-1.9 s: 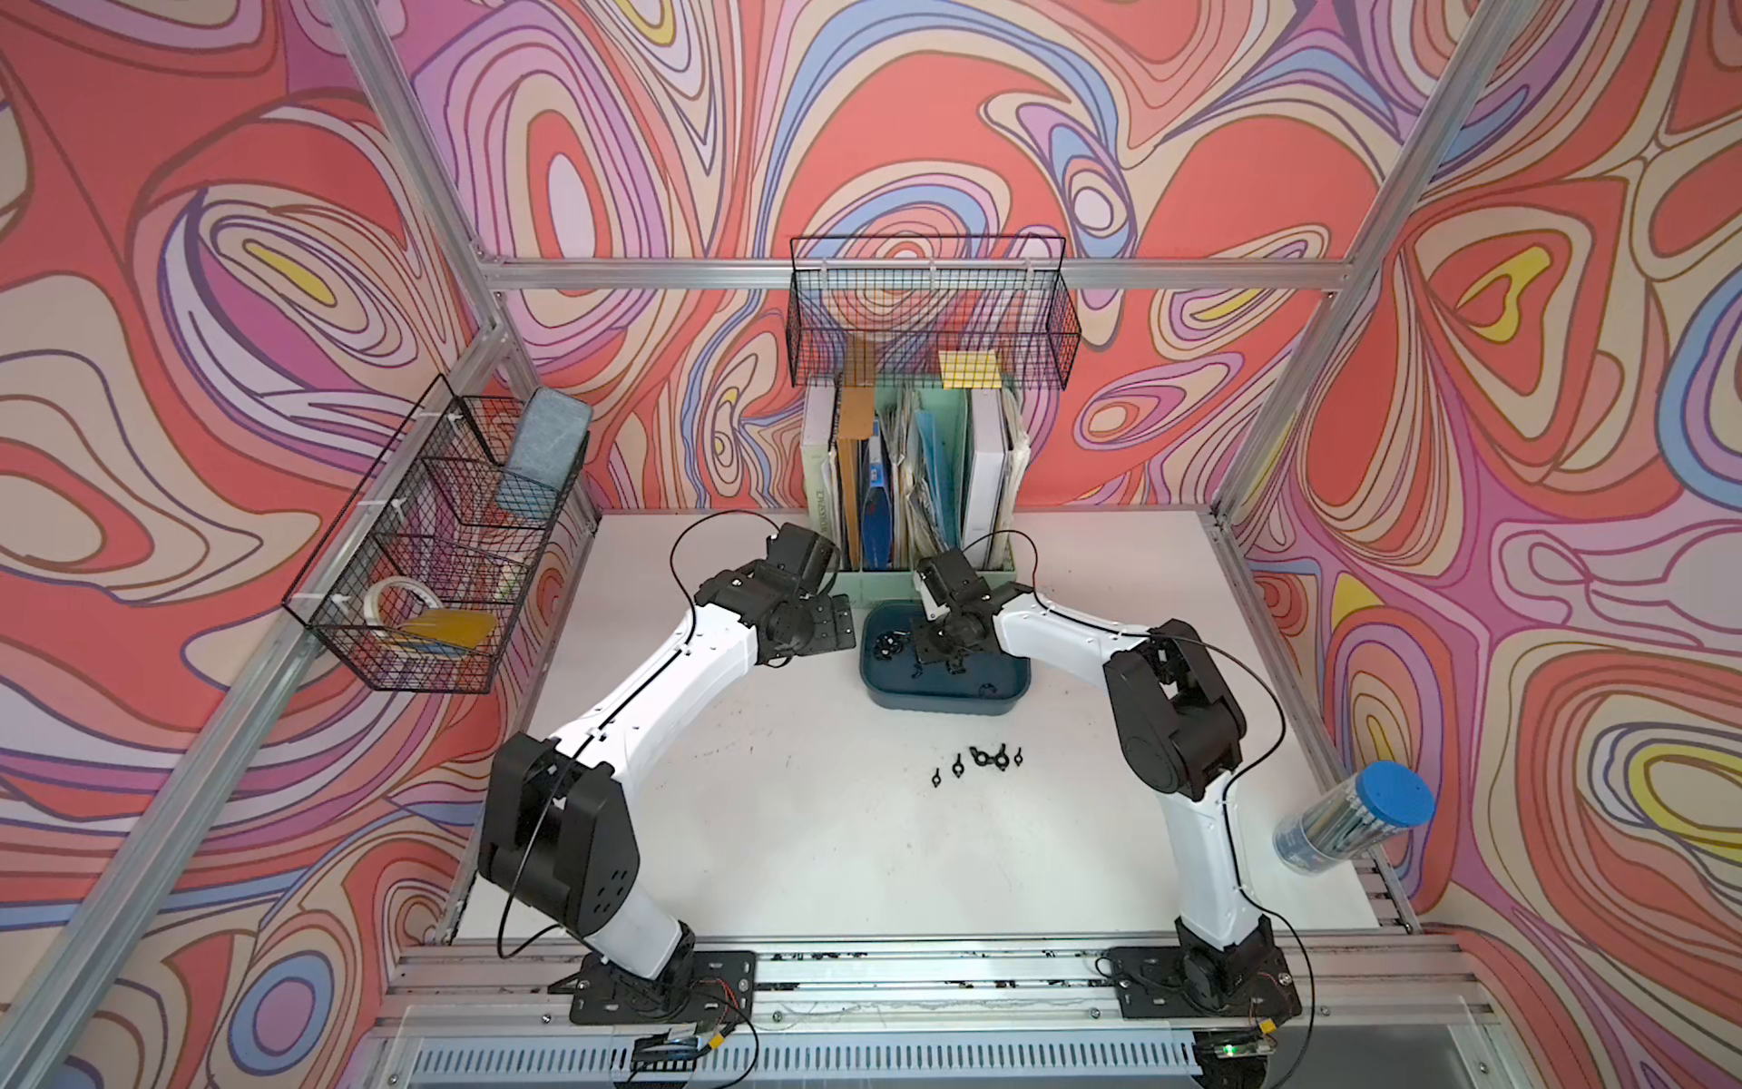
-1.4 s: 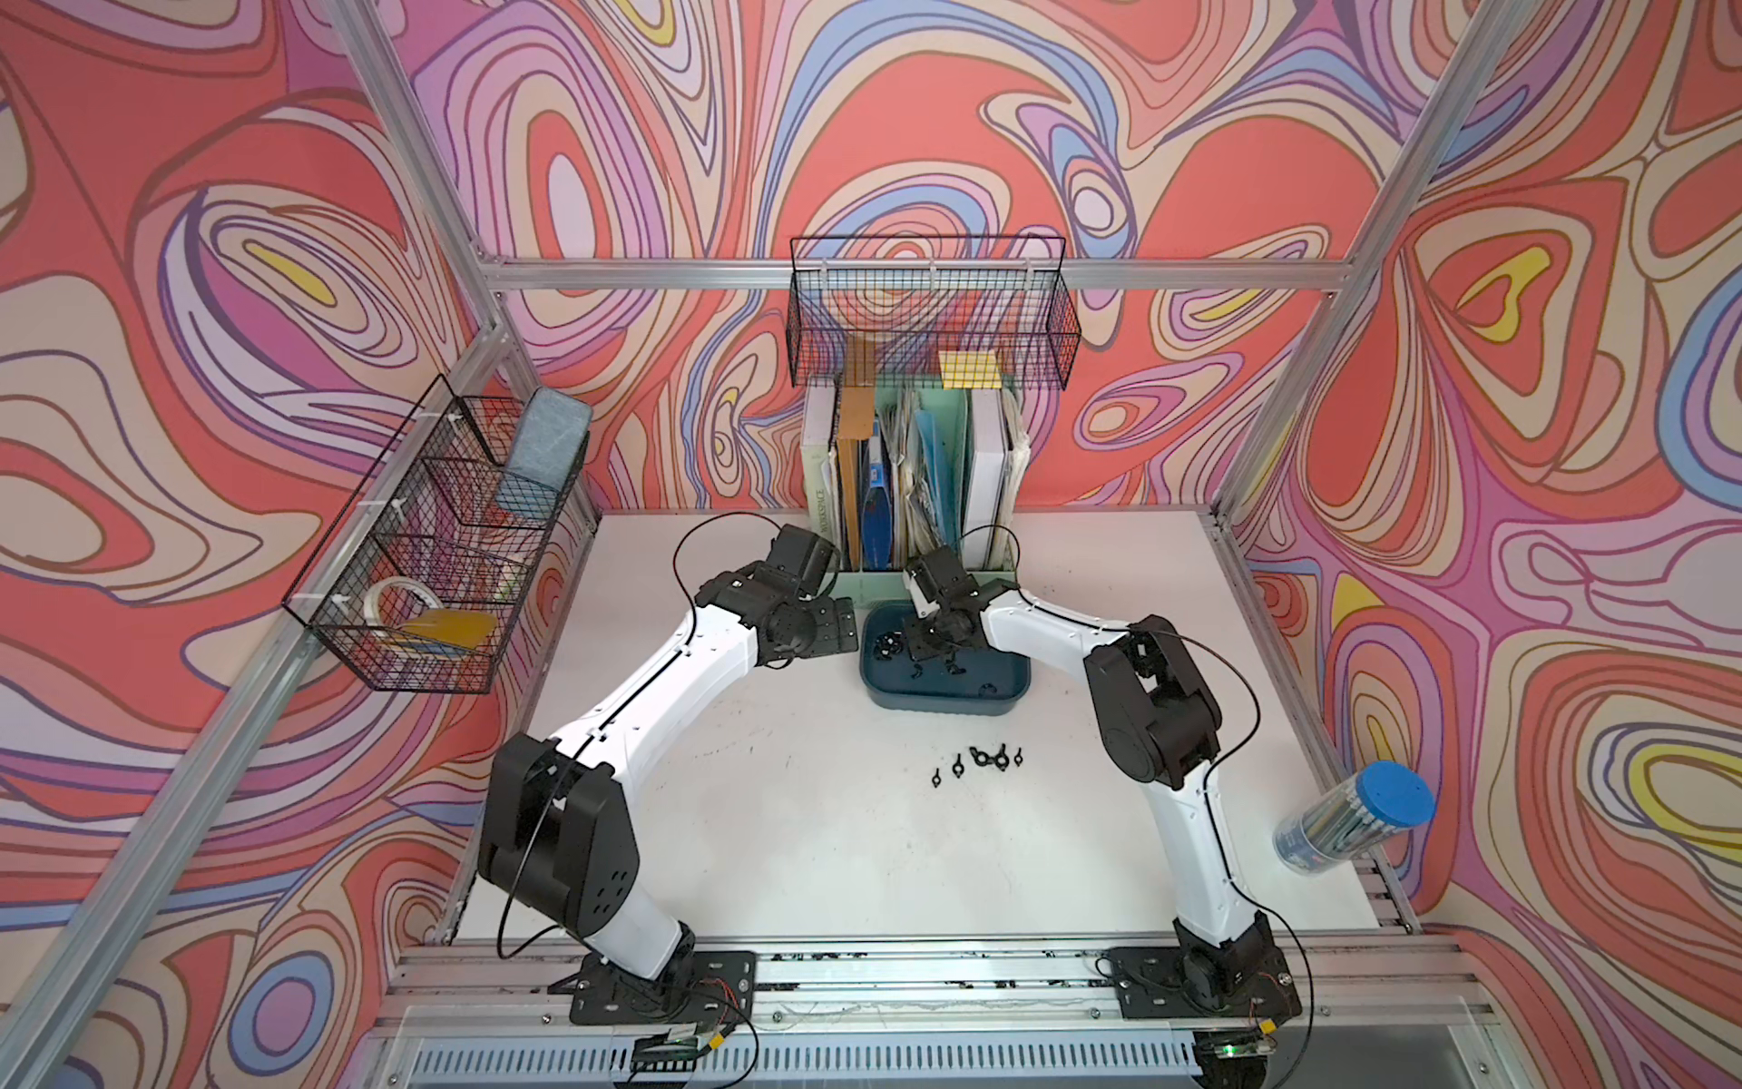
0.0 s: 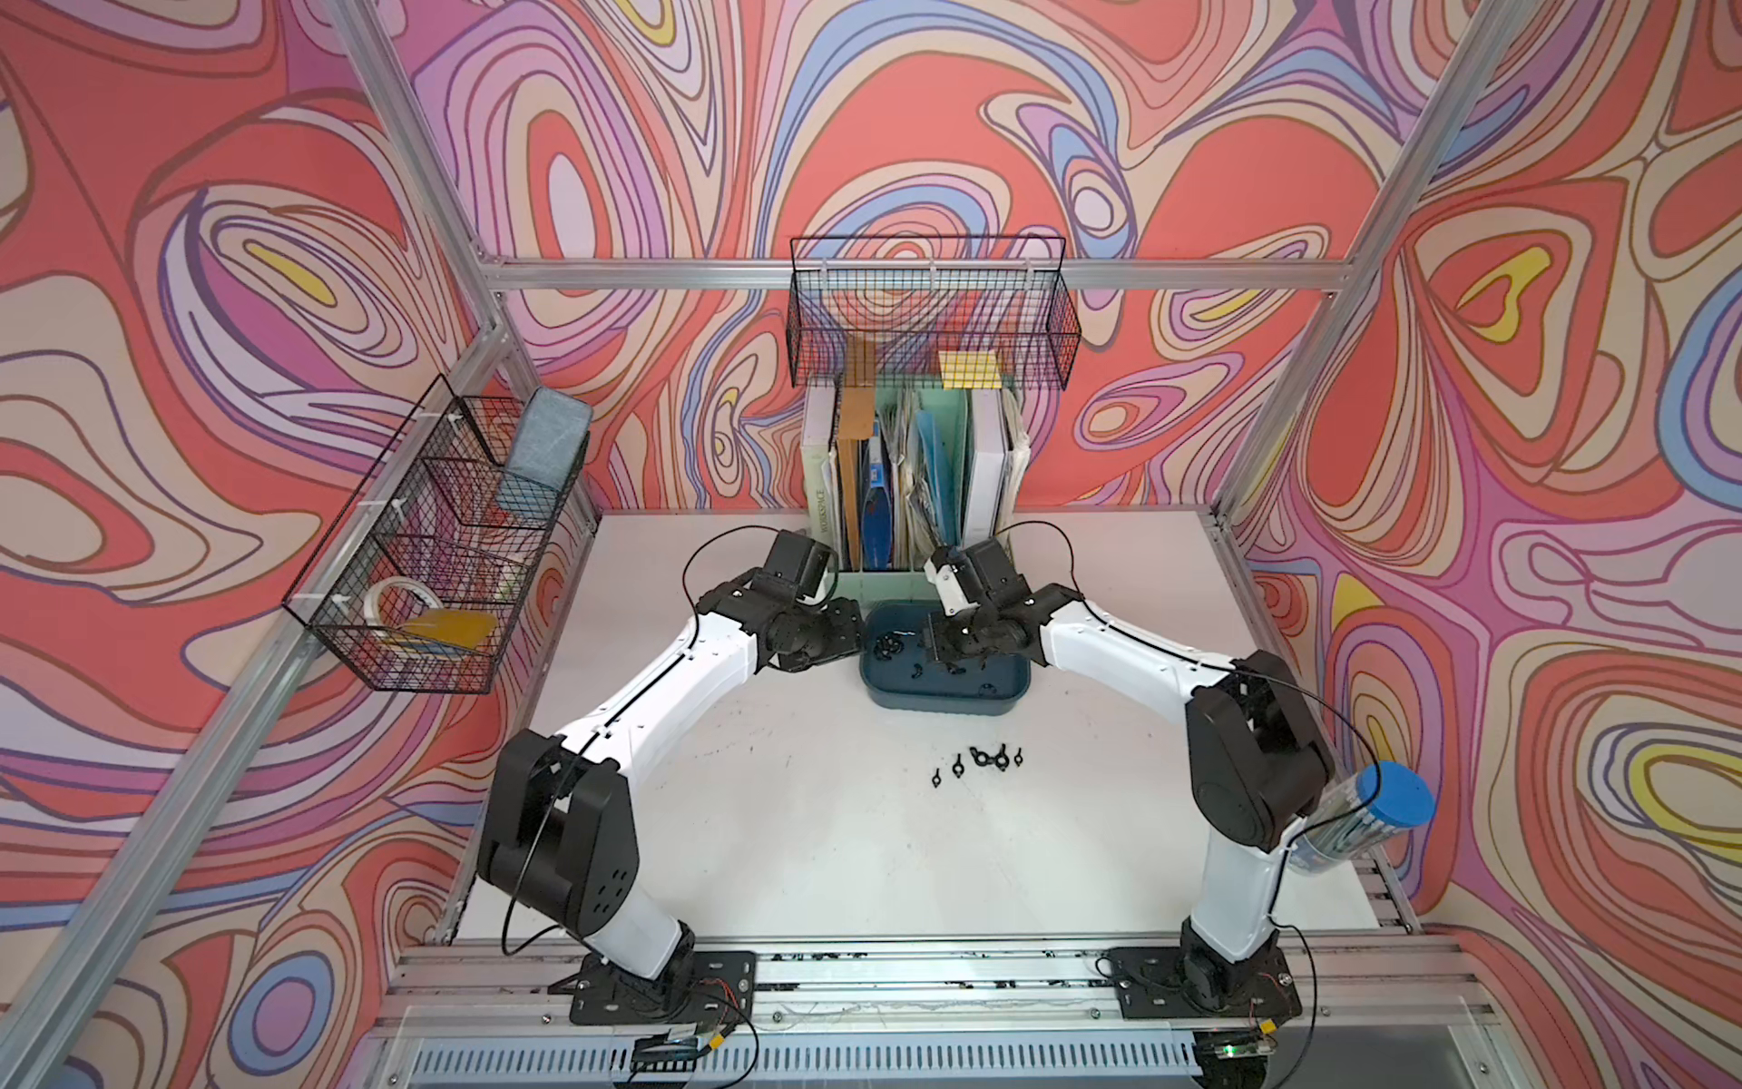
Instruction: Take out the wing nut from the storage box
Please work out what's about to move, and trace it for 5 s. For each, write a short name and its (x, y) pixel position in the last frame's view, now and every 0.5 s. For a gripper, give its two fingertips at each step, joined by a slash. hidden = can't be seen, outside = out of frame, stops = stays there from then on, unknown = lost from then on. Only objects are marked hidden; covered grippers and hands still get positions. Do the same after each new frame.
black wing nut: (934, 643) (927, 636) (921, 634) (915, 633) (908, 632) (900, 673) (894, 731) (915, 782) stops
robot's left gripper: (830, 649)/(869, 636) (875, 624)/(891, 611) (887, 626)/(898, 616) (889, 624)/(896, 617) (892, 623)/(893, 621) (873, 645)/(875, 644) (891, 718)/(893, 717) (911, 770)/(913, 770) (919, 775)/(921, 775) (909, 768)/(934, 770) (852, 687)/(916, 681)
robot's right gripper: (925, 641)/(925, 641) (913, 637)/(914, 637) (902, 639)/(903, 639) (895, 636)/(896, 636) (895, 636)/(898, 636) (907, 637)/(944, 635) (948, 666)/(1008, 663) (982, 678)/(1046, 675) (986, 681)/(1052, 678) (977, 677)/(1042, 674) (952, 647)/(1016, 643)

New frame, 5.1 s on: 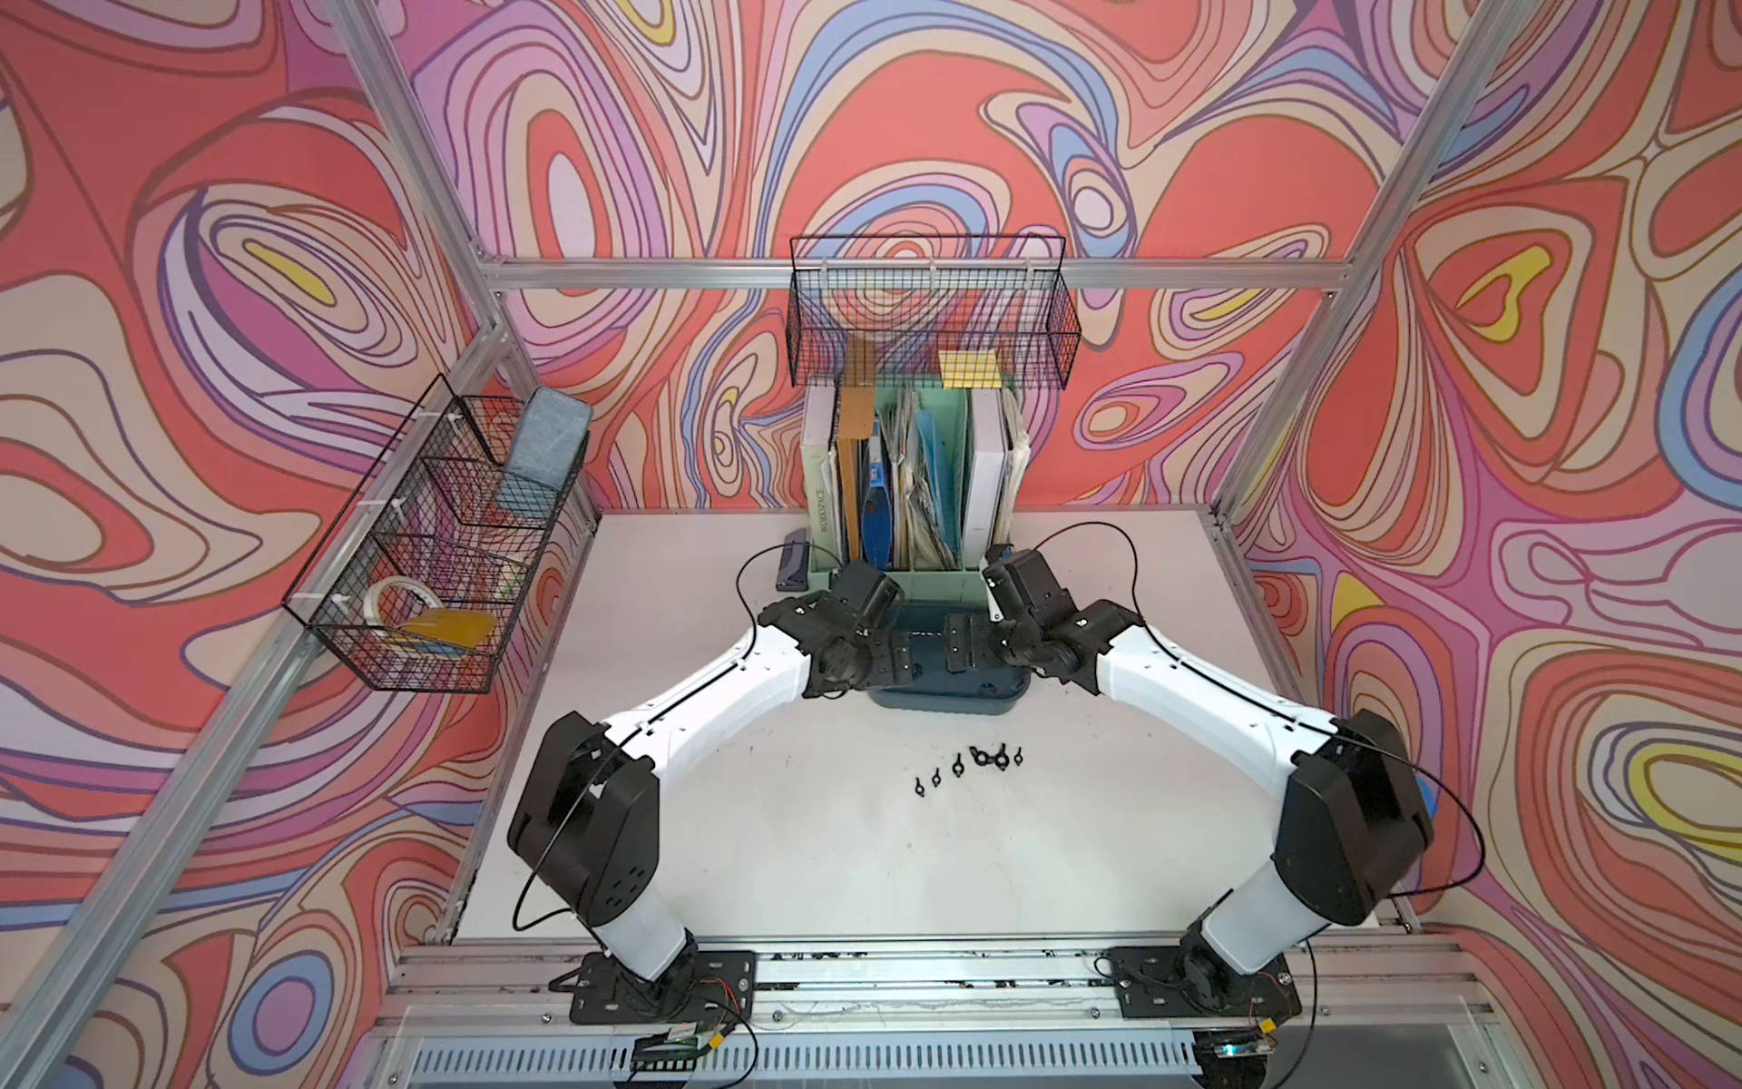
black wing nut: (893, 645) (893, 645) (893, 645) (893, 645) (894, 646) (905, 647) (928, 640) (925, 629) stops
robot's left gripper: (836, 677)/(903, 668) (784, 661)/(850, 646) (774, 658)/(840, 643) (775, 660)/(841, 645) (776, 662)/(842, 648) (783, 665)/(847, 649) (834, 656)/(874, 633) (882, 631)/(897, 610) (893, 622)/(900, 611) stops
robot's right gripper: (945, 641)/(1008, 637) (917, 636)/(947, 635) (900, 642)/(919, 643) (892, 642)/(909, 642) (908, 648)/(915, 648) (915, 653)/(916, 653) (919, 631)/(920, 631) (911, 622)/(912, 622) stops

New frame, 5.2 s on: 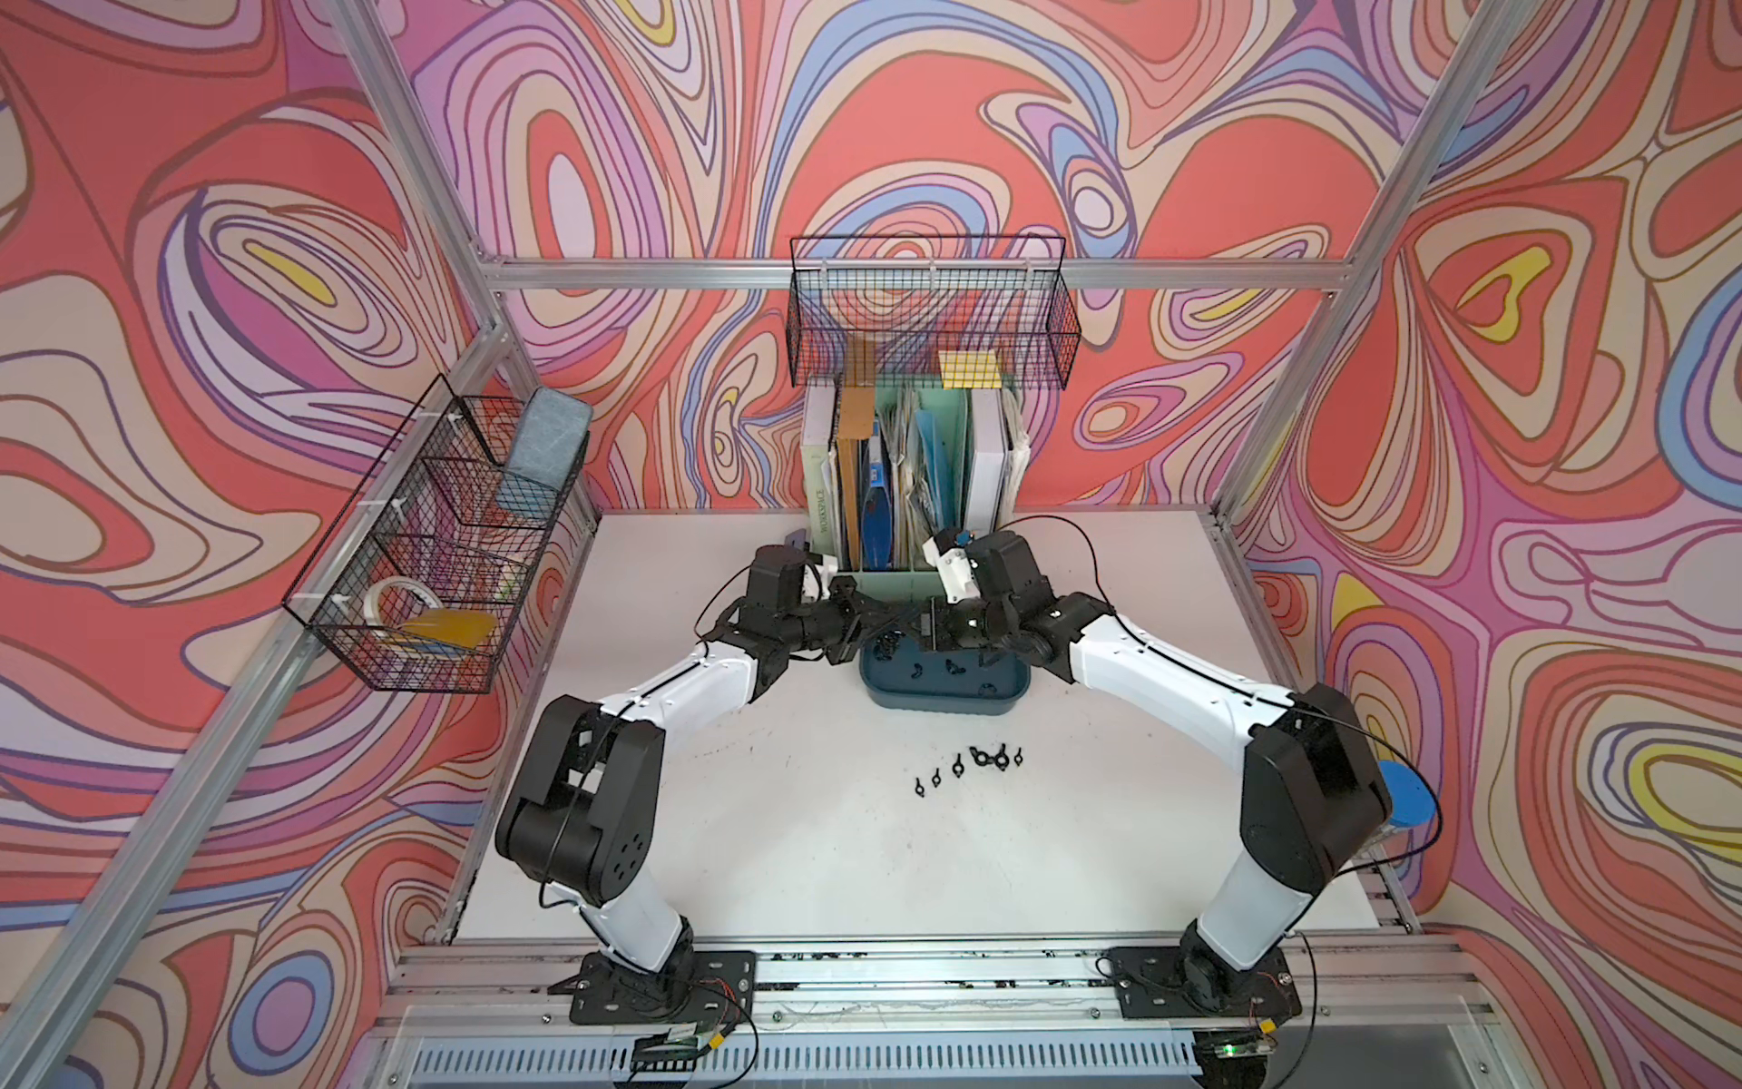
black wing nut: (915, 629) (911, 629) (909, 629) (898, 634) (859, 675) (879, 757) (901, 784) stops
robot's left gripper: (899, 615)/(900, 613) (898, 623)/(901, 617) (898, 625)/(900, 621) (896, 630)/(897, 628) (868, 662)/(869, 661) (879, 743)/(880, 743) (899, 772)/(902, 772) (903, 768)/(905, 768) (897, 772)/(908, 773) (885, 723)/(922, 724) (817, 659)/(882, 647)
robot's right gripper: (903, 625)/(904, 625) (903, 627)/(904, 627) (905, 628)/(905, 628) (897, 625)/(918, 625) (918, 631)/(965, 632) (951, 660)/(1011, 660) (977, 674)/(1041, 675) (980, 676)/(1044, 677) (975, 679)/(1040, 679) (960, 659)/(1024, 659) (989, 653)/(1043, 660)

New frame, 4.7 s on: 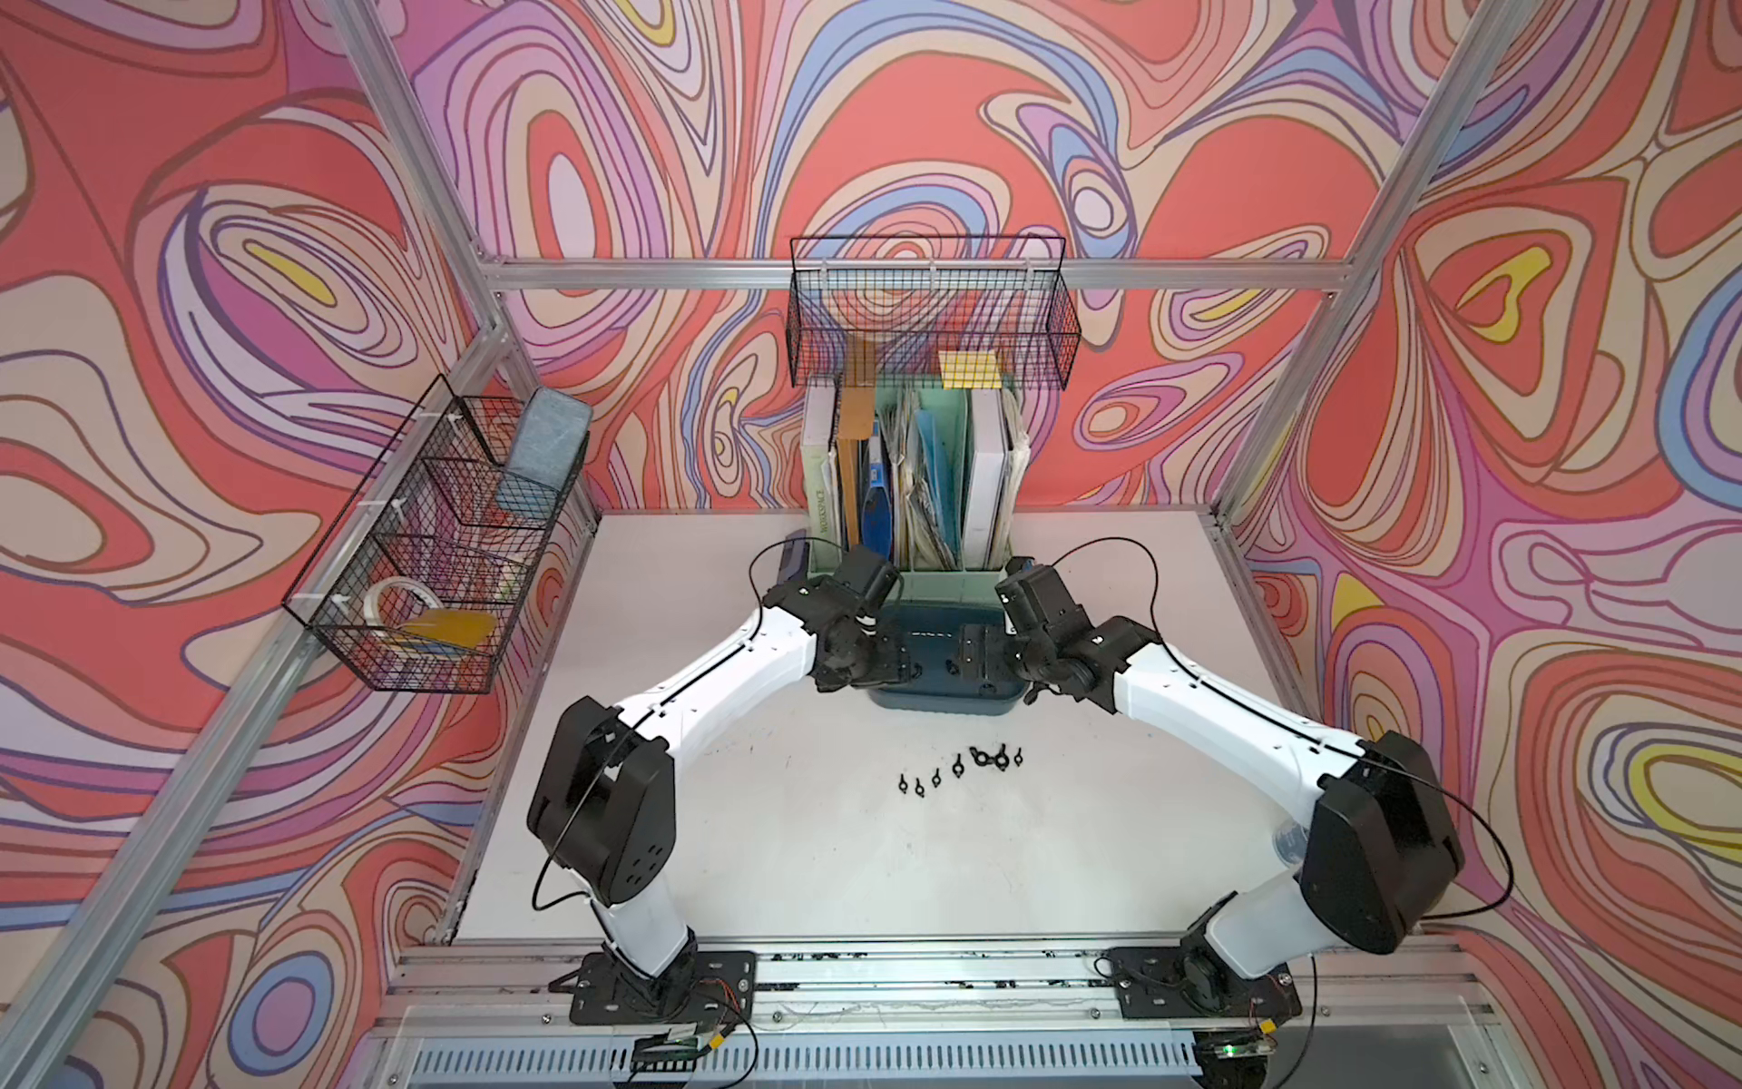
black wing nut: (955, 667) (953, 664) (950, 662) (947, 659) (933, 664) (929, 660) (917, 645) (906, 637) stops
robot's left gripper: (855, 679)/(907, 675) (813, 659)/(878, 646) (810, 653)/(876, 640) (802, 660)/(867, 646) (793, 661)/(855, 639) (792, 666)/(851, 640) (805, 671)/(861, 642) stops
robot's right gripper: (961, 650)/(1026, 651) (992, 655)/(1033, 661) (1005, 660)/(1019, 662) (1008, 651)/(1012, 651) (1003, 677)/(1007, 678) (1004, 686)/(1008, 686) (999, 664)/(1002, 664) (994, 654)/(998, 654) (984, 648)/(1003, 649) (959, 613)/(974, 611) (922, 641)/(944, 634)

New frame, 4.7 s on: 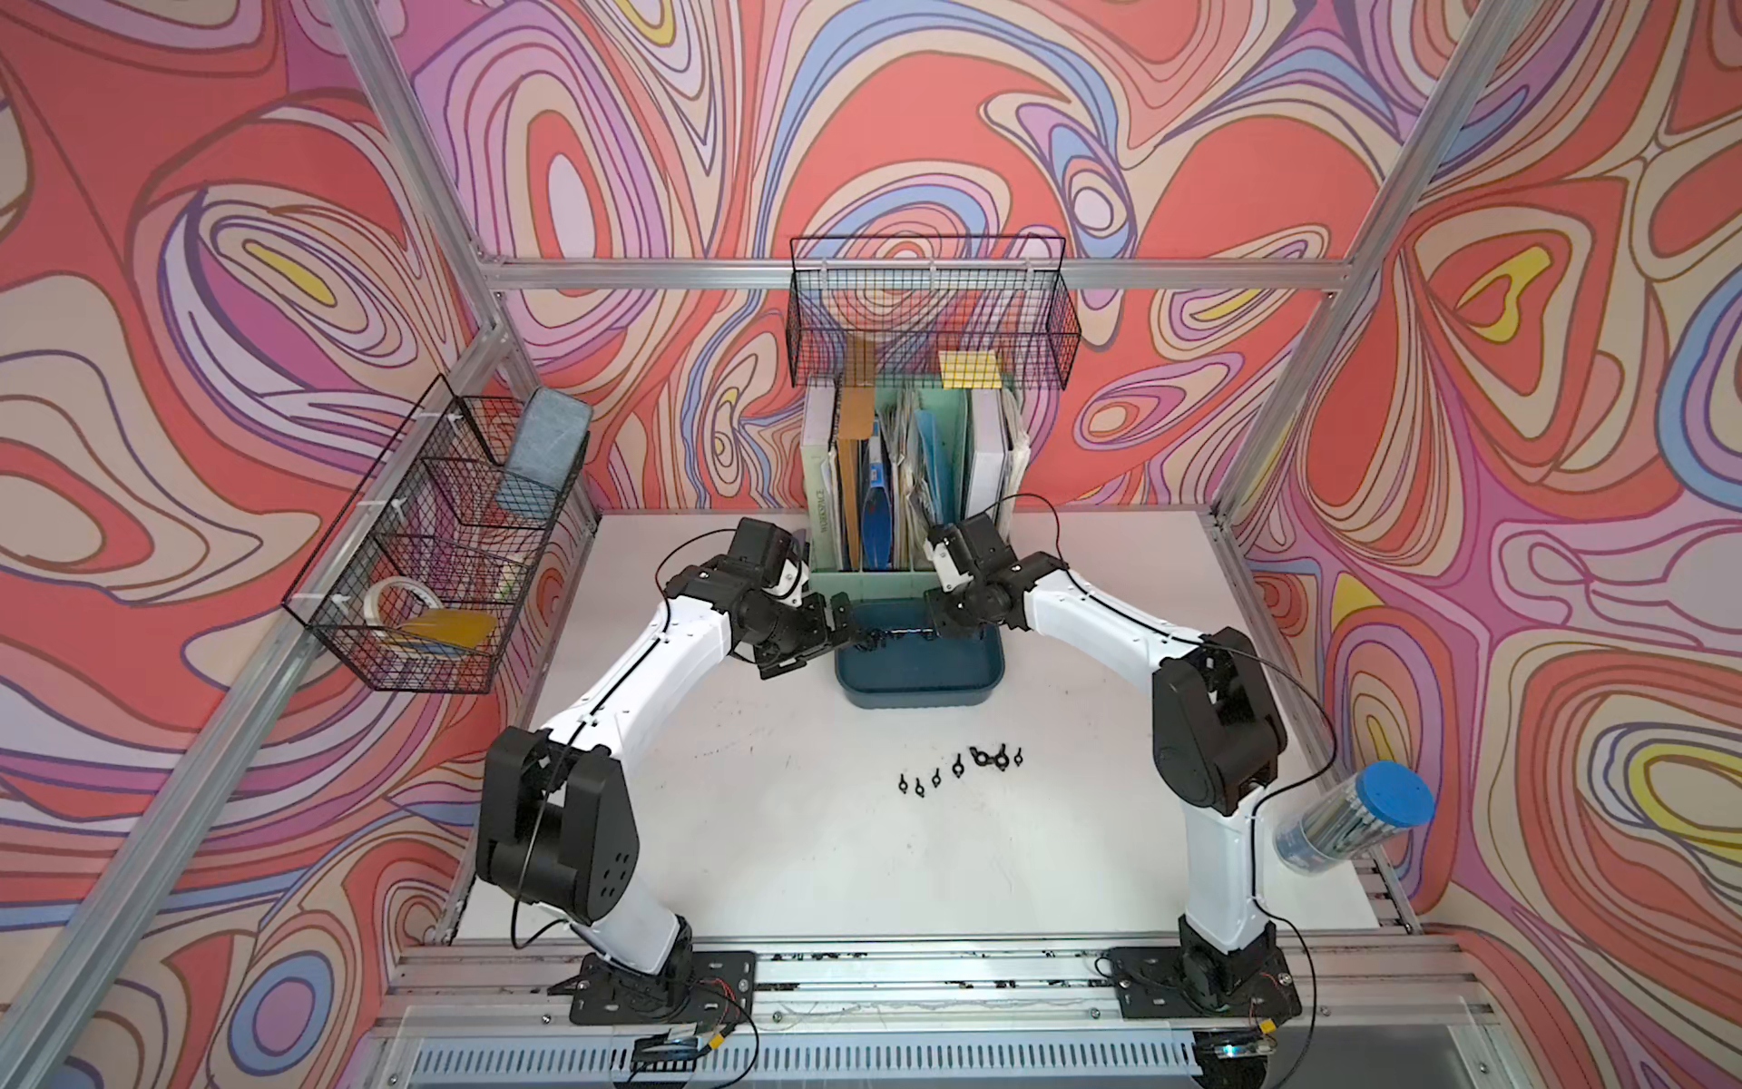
black wing nut: (901, 637) (901, 637) (901, 637) (901, 637) (902, 639) (904, 643) (909, 644) (936, 652) (1001, 684) (1038, 746) (1029, 767)
robot's left gripper: (807, 661)/(864, 636) (806, 657)/(864, 634) (805, 657)/(863, 634) (805, 657)/(863, 634) (805, 657)/(863, 634) (805, 657)/(863, 634) (805, 656)/(863, 632) (807, 654)/(865, 631) (823, 647)/(876, 623) (841, 640)/(893, 616) (842, 637)/(895, 614)
robot's right gripper: (928, 618)/(945, 614) (915, 639)/(943, 630) (909, 638)/(941, 627) (898, 650)/(928, 639) (900, 654)/(928, 643) (909, 646)/(919, 642) (915, 644)/(915, 643) (939, 635)/(940, 635) (1008, 669)/(1009, 669) (1056, 745)/(1057, 745) (1042, 774)/(1043, 774)

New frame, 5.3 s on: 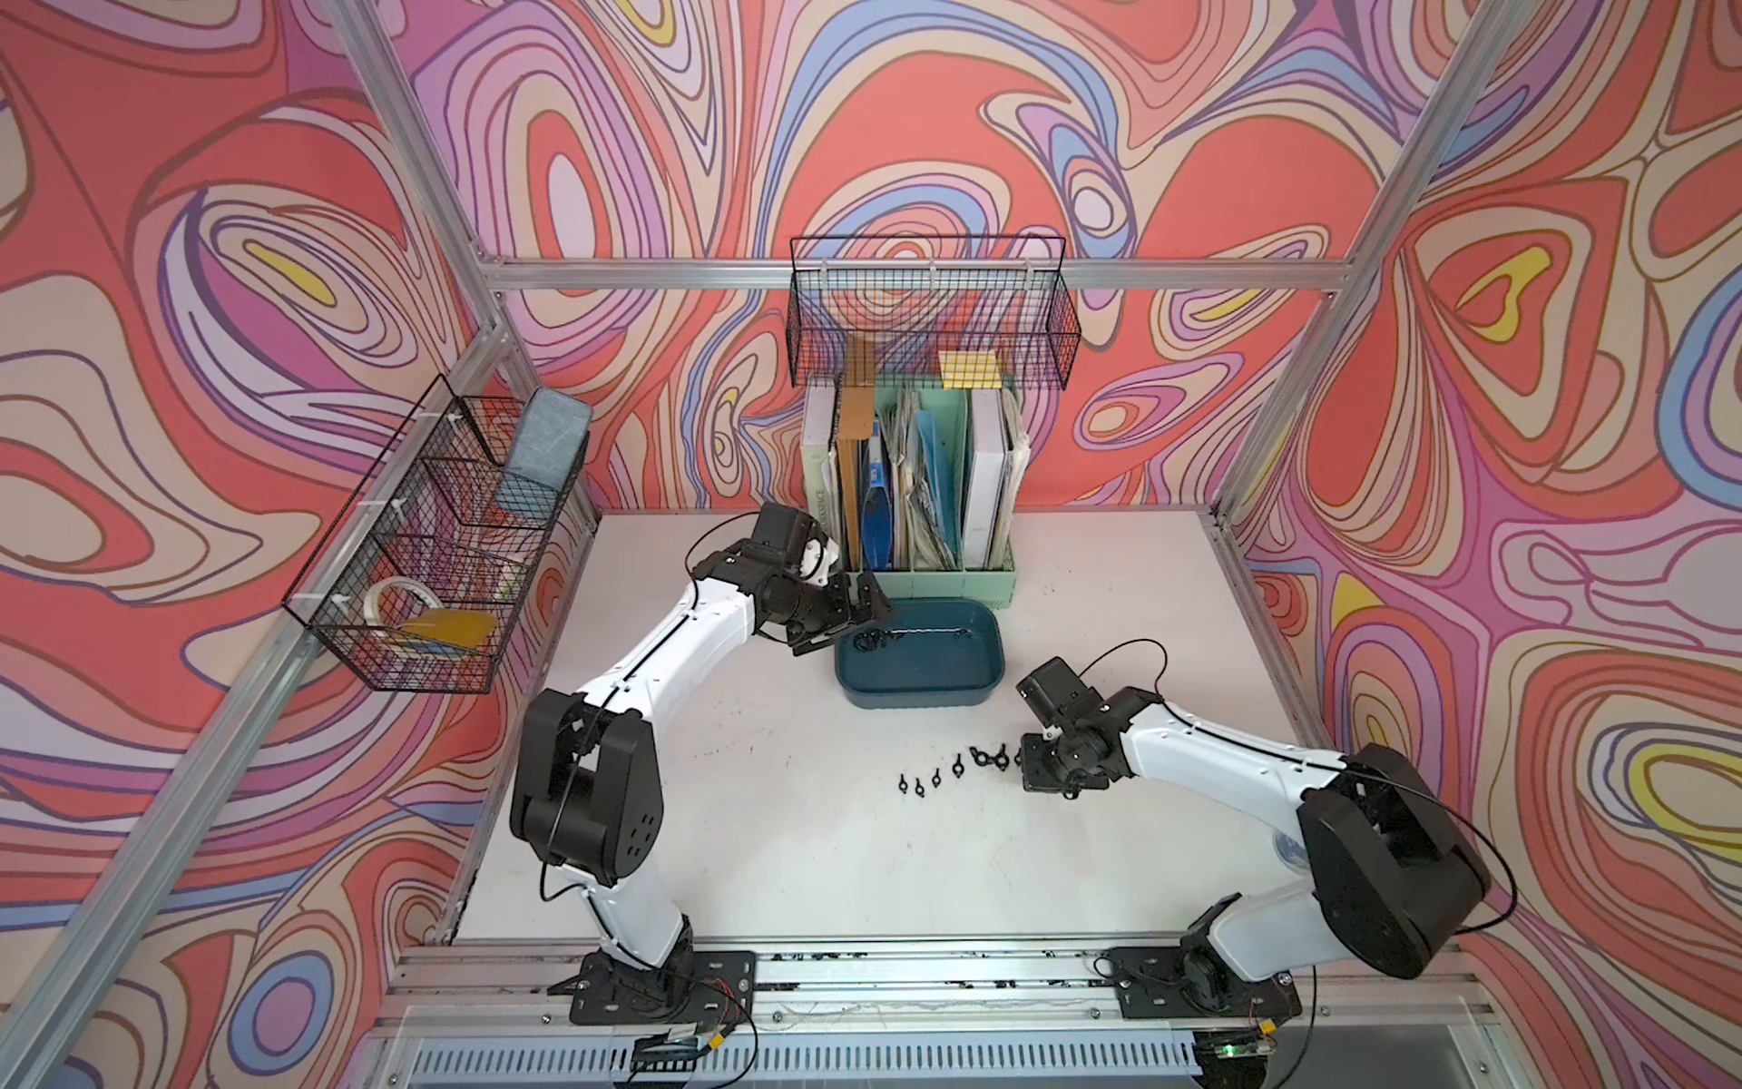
robot's left gripper: (842, 638)/(895, 614) (837, 635)/(891, 612) (812, 639)/(871, 619) (810, 637)/(857, 620) (847, 643)/(869, 639) (849, 643)/(867, 641) (850, 643)/(866, 641) (849, 642)/(864, 641) (847, 638)/(862, 637) (853, 640)/(857, 640) (871, 646)/(875, 645)
robot's right gripper: (1041, 777)/(1042, 777) (1036, 774)/(1051, 774) (999, 682)/(1039, 682) (943, 646)/(1005, 646) (934, 631)/(995, 631) stops

